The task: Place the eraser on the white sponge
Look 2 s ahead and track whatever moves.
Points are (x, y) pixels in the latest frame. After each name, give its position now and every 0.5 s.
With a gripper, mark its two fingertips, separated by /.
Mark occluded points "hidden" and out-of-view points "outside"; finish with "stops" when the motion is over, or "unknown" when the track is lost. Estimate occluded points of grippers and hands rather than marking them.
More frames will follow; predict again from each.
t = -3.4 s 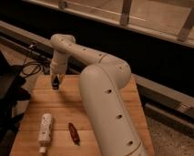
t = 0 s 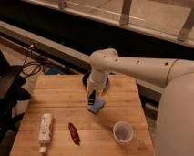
black eraser: (92, 98) (97, 103) (97, 105) (95, 108) (96, 109)
robot's right gripper: (92, 98)/(94, 98) (95, 101)/(102, 103) (89, 100)/(107, 106) (90, 101)/(102, 105) (96, 101)/(98, 102)

